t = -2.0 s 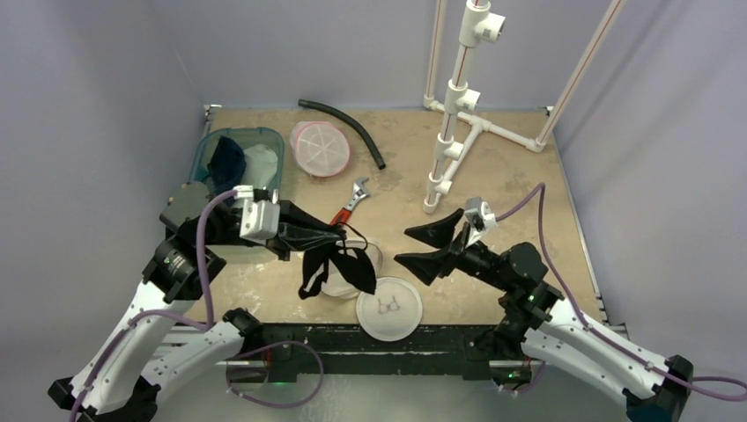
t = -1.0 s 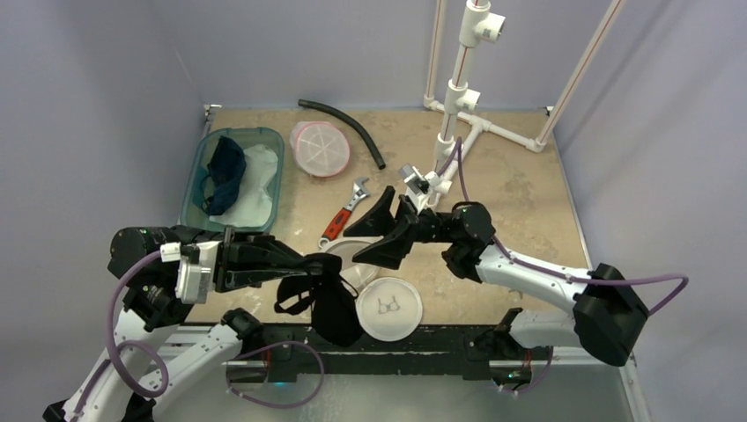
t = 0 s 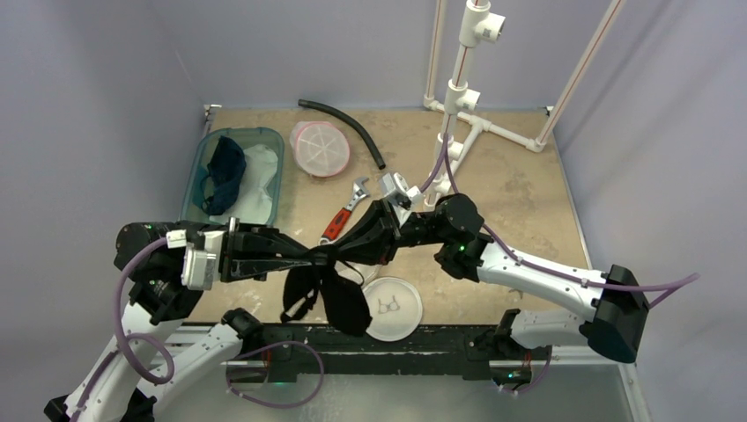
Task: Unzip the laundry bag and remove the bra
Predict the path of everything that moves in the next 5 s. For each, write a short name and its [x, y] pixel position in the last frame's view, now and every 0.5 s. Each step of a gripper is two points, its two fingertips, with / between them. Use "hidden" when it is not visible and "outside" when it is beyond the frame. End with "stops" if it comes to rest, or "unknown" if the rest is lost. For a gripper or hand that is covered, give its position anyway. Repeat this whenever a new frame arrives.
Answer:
black bra: [330, 295] [341, 266] [351, 236] [362, 207] [353, 205] [349, 197] [351, 187] [355, 178] [355, 174] [356, 176] [358, 183]
robot's left gripper: [326, 256]/[325, 259] [327, 254]/[327, 257] [307, 199]/[319, 251] [261, 185]/[294, 218] [319, 198]/[336, 233] [344, 194]/[350, 231] [346, 187]/[355, 215] [376, 190]/[392, 215] [382, 184]/[394, 196] [374, 175]/[386, 187] [388, 192]/[389, 194]
robot's right gripper: [328, 256]/[327, 251] [329, 268]/[325, 260] [334, 224]/[334, 224] [357, 177]/[357, 177] [358, 177]/[358, 177] [365, 165]/[365, 165] [372, 149]/[372, 149] [372, 145]/[372, 145] [377, 145]/[377, 145] [378, 152]/[378, 152] [368, 160]/[376, 156]

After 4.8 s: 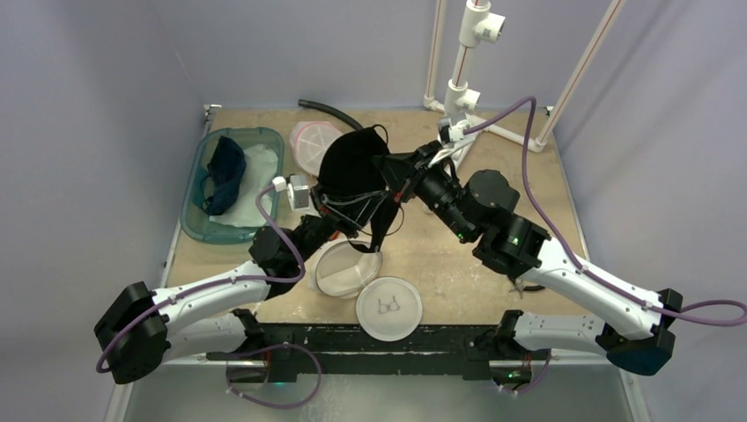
black bra: [356, 180] [334, 173] [293, 159] [284, 156] [265, 139] [253, 167] [248, 181] stops
robot's left gripper: [385, 188]/[387, 190] [361, 184]/[362, 185] [306, 155]/[307, 155] [253, 120]/[255, 119] [270, 122]/[272, 122] [266, 154]/[267, 154] [251, 172]/[261, 168] [193, 158]/[226, 148] [230, 143]/[259, 134] [246, 195]/[268, 185] [278, 210]/[302, 201]
robot's right gripper: [375, 155]/[375, 155] [359, 179]/[390, 159] [389, 215]/[414, 189] [382, 261]/[402, 235] [387, 269]/[404, 242] [385, 270]/[402, 243] [382, 270]/[400, 244] [381, 270]/[400, 245] [377, 269]/[397, 245] [376, 266]/[399, 247] [371, 268]/[395, 256]

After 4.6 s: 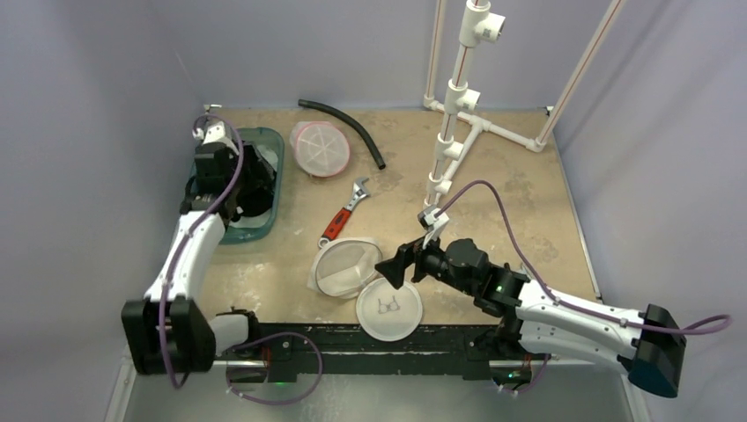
white round mesh laundry bag with bra logo: [368, 288] [368, 288] [368, 288] [368, 288] [368, 288] [368, 288] [363, 286] [360, 277] [359, 270] [351, 271] [345, 268]
robot's left gripper: [244, 180]/[270, 169] [284, 227]/[308, 218] [299, 234]/[325, 228] [328, 250]/[362, 253] [373, 278]/[407, 301] [390, 314]/[406, 342] [408, 336]/[409, 339] [390, 293]/[391, 294] [357, 268]/[358, 269] [332, 267]/[333, 267] [320, 260]/[321, 260]
robot's right gripper: [376, 265]/[399, 248] [375, 265]/[400, 257] [399, 272]/[424, 277] [408, 280]/[433, 288] [406, 281]/[429, 289] [419, 264]/[440, 275] [421, 263]/[442, 275] [412, 266]/[436, 274] [399, 265]/[418, 268] [379, 271]/[396, 271] [365, 277]/[380, 278]

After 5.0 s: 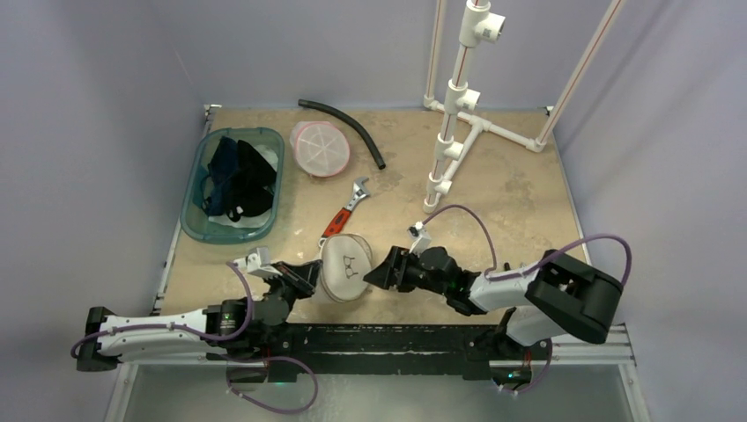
white round mesh laundry bag with bra logo: [344, 268] [342, 269] [340, 270] [340, 270] [340, 270] [340, 270] [343, 270] [358, 266] [400, 252] [418, 245] [413, 245]
robot's left gripper: [319, 260]/[320, 259] [313, 261]/[314, 261] [306, 265]/[307, 265] [306, 267]/[307, 266] [306, 268]/[307, 267] [307, 268]/[308, 268] [308, 269]/[309, 268] [305, 273]/[321, 266] [305, 267]/[321, 261] stops
robot's right gripper: [364, 277]/[379, 278] [354, 272]/[364, 273] [353, 272]/[364, 273] [351, 270]/[365, 272] [354, 273]/[369, 274] [353, 274]/[365, 276] [355, 276]/[359, 276] [383, 260]/[383, 260] [427, 256]/[427, 256] [438, 249]/[438, 249] [428, 230]/[445, 236]

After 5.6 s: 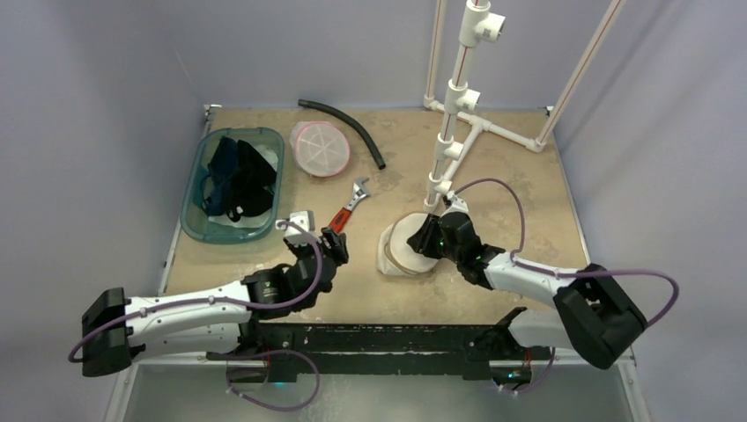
white round mesh laundry bag with bra logo: [410, 245] [421, 245] stops
pink-trimmed mesh laundry bag: [320, 148] [320, 148] [320, 148] [319, 146] [319, 145] [318, 144] [318, 143] [318, 143] [317, 143] [315, 144] [359, 150]
robot's left gripper: [322, 236]/[342, 233] [315, 208]/[336, 203] [299, 180]/[323, 168] [305, 178]/[324, 161] [305, 175]/[316, 165] [311, 172]/[312, 172] [304, 152]/[326, 133] [334, 157]/[363, 150] [330, 158]/[348, 161] [336, 157]/[338, 158] [327, 125]/[329, 125]
robot's right gripper: [409, 239]/[417, 241] [421, 236]/[433, 241] [421, 215]/[440, 218] [417, 240]/[431, 235] [419, 242]/[433, 235] [420, 242]/[434, 235] [420, 242]/[435, 235] [422, 242]/[436, 234] [421, 242]/[435, 235] [421, 242]/[435, 235] [415, 248]/[428, 239]

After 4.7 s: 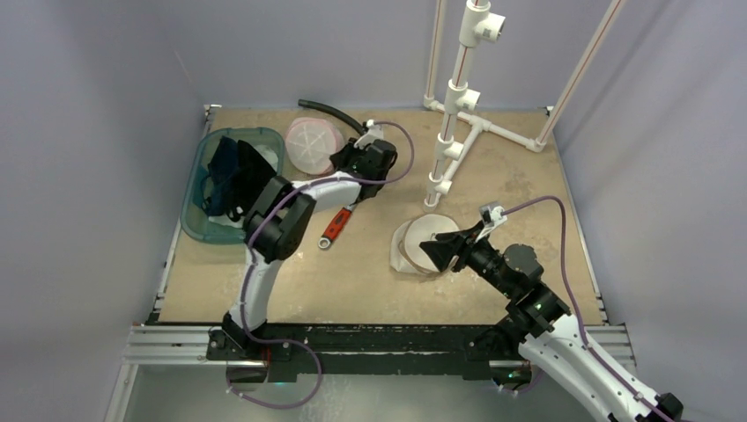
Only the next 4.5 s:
white round mesh laundry bag with bra logo: [425, 245] [425, 245] [425, 245] [425, 245] [425, 245] [425, 245] [434, 242] [449, 238] stops
pink-trimmed mesh laundry bag: [314, 145] [373, 165] [360, 237] [376, 279] [364, 257] [357, 268] [360, 271] [364, 270] [374, 248] [384, 226]
robot's left gripper: [332, 155]/[333, 156] [327, 136]/[330, 137] [341, 216]/[343, 217] [358, 253]/[359, 255] [355, 252]/[357, 253] [336, 259]/[337, 259] [337, 260]/[338, 260] [358, 265]/[360, 265] [380, 227]/[382, 227] [387, 212]/[389, 212]
robot's right gripper: [421, 242]/[435, 235] [412, 247]/[424, 235] [424, 237]/[436, 220] [424, 238]/[438, 232] [418, 250]/[433, 250] [398, 250]/[416, 249] [412, 249]/[431, 252] [427, 227]/[449, 234] [432, 209]/[453, 212] [422, 222]/[442, 222]

